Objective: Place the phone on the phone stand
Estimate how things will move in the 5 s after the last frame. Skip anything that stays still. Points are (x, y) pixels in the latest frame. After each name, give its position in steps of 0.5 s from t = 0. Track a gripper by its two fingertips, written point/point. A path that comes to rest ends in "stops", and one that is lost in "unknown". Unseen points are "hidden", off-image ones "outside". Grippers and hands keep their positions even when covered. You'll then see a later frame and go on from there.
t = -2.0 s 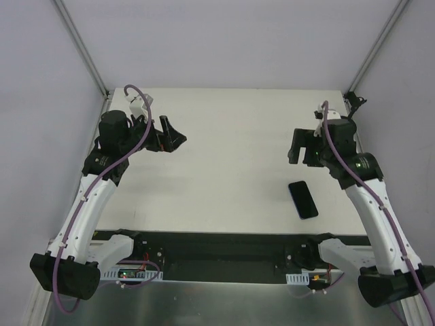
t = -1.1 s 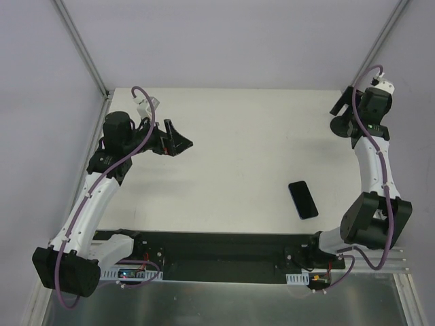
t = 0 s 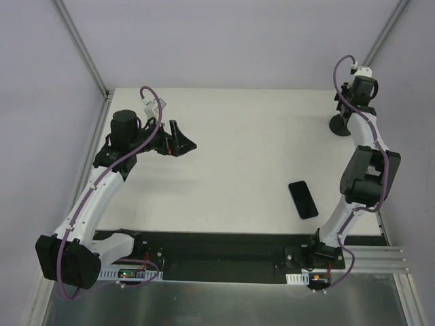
black smartphone: (303, 200) (303, 200) (303, 200) (303, 200) (303, 200) (303, 200) (300, 201) (296, 205) (290, 206) (280, 206) (276, 203)
black phone stand with round base: (345, 115) (262, 146) (235, 156) stops
robot's left gripper: (181, 140)/(196, 144) (182, 140)/(196, 144) (192, 145)/(202, 149) (193, 146)/(204, 150) (193, 145)/(206, 152) (195, 147)/(208, 154) (195, 148)/(208, 154) (195, 148)/(209, 154) (198, 148)/(211, 151) (200, 141)/(213, 142) (197, 140)/(211, 144)
robot's right gripper: (343, 103)/(348, 104) (256, 136)/(260, 134) (234, 146)/(237, 143) (255, 146)/(274, 140) (309, 167)/(328, 179) (295, 177)/(313, 188) (287, 185)/(306, 194) (283, 195)/(305, 201) (277, 198)/(298, 201) (265, 198)/(288, 200) (267, 199)/(284, 200)

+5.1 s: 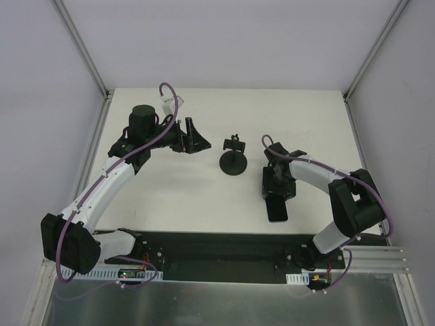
black smartphone: (276, 203) (274, 202) (271, 200) (231, 198) stops
robot's left gripper: (198, 140)/(211, 144) (198, 141)/(211, 144) (199, 142)/(212, 145) (201, 143)/(213, 146) (196, 141)/(209, 147) (193, 138)/(207, 145) (193, 138)/(207, 145) (192, 136)/(207, 144) (189, 135)/(205, 143) (184, 135)/(201, 141) (185, 138)/(202, 142)
robot's right gripper: (266, 198)/(283, 199) (261, 195)/(284, 199) (266, 197)/(278, 198) (270, 195)/(274, 195) (239, 197)/(256, 187) (225, 203)/(240, 191) (228, 215)/(244, 200) (221, 212)/(239, 198) (221, 210)/(234, 199) (222, 210)/(235, 199) (225, 207)/(239, 197)

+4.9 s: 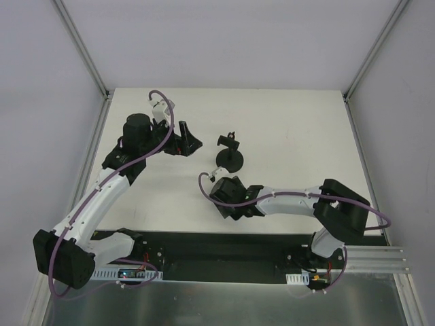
black smartphone: (229, 201) (234, 196) (234, 191) (233, 189) (196, 186) (181, 189) (184, 187) (196, 185) (230, 174) (241, 172) (234, 173)
black phone stand with round base: (230, 153) (230, 153) (230, 153) (230, 153) (230, 153) (230, 153) (230, 153) (225, 158) (221, 180) (222, 188) (222, 187)
robot's left gripper: (185, 138)/(202, 142) (193, 159)/(206, 159) (215, 185)/(224, 185) (231, 178)/(231, 178) (192, 175)/(193, 176) (175, 178)/(177, 179) (180, 176)/(181, 176) (192, 175)/(193, 176) (231, 165)/(231, 167) (245, 161)/(245, 162) (238, 162)/(238, 164)
robot's right gripper: (224, 207)/(238, 197) (230, 205)/(245, 195) (228, 199)/(242, 190) (229, 198)/(244, 187) (240, 167)/(261, 163) (231, 154)/(239, 154) (235, 149)/(241, 148) (237, 149)/(238, 149) (235, 166)/(236, 166) (234, 172)/(234, 171) (235, 171)/(236, 171)

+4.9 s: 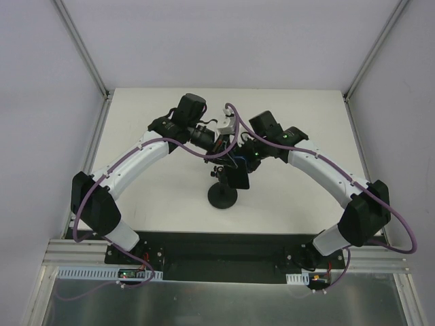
black smartphone: (237, 173) (227, 176) (219, 174) (217, 162) (215, 163) (215, 162) (213, 162) (213, 161) (214, 161) (214, 161) (234, 151)
black phone stand with round base: (223, 188) (220, 185) (217, 179) (214, 168) (212, 168) (212, 168) (211, 166) (211, 166) (211, 166) (211, 166) (229, 158)
robot's left gripper: (240, 162)/(239, 164) (224, 167)/(224, 168) (222, 168)/(223, 169) (217, 154)/(218, 156) (192, 144)/(210, 156) (164, 145)/(187, 156) (176, 120)/(199, 130) (177, 120)/(198, 129) (176, 122)/(196, 131) (171, 120)/(191, 128) (170, 120)/(190, 127)
robot's right gripper: (235, 172)/(235, 171) (233, 172)/(233, 172) (237, 177)/(238, 177) (223, 201)/(244, 188) (231, 189)/(250, 174) (205, 164)/(225, 150) (203, 160)/(224, 146) (209, 163)/(227, 146) (209, 159)/(226, 142) (205, 158)/(221, 143) (208, 153)/(222, 143)

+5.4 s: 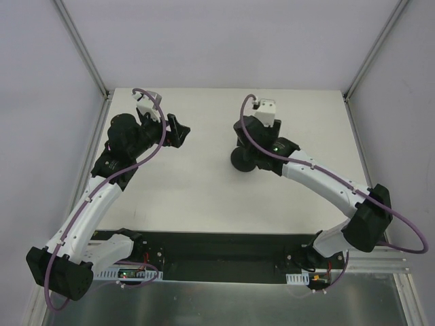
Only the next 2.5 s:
black smartphone: (254, 141) (338, 172) (375, 193) (377, 194) hidden hidden
black phone stand with round base: (247, 151) (328, 185) (363, 207) stops
robot's left gripper: (170, 120)/(189, 127) (171, 120)/(190, 127) (174, 121)/(193, 128) (175, 122)/(194, 128) (177, 123)/(195, 129) (180, 124)/(197, 130)
robot's right gripper: (248, 133)/(268, 135) (349, 156)/(363, 173) (382, 186)/(391, 206) (382, 180)/(389, 201) (378, 171)/(391, 198) (330, 143)/(361, 152)

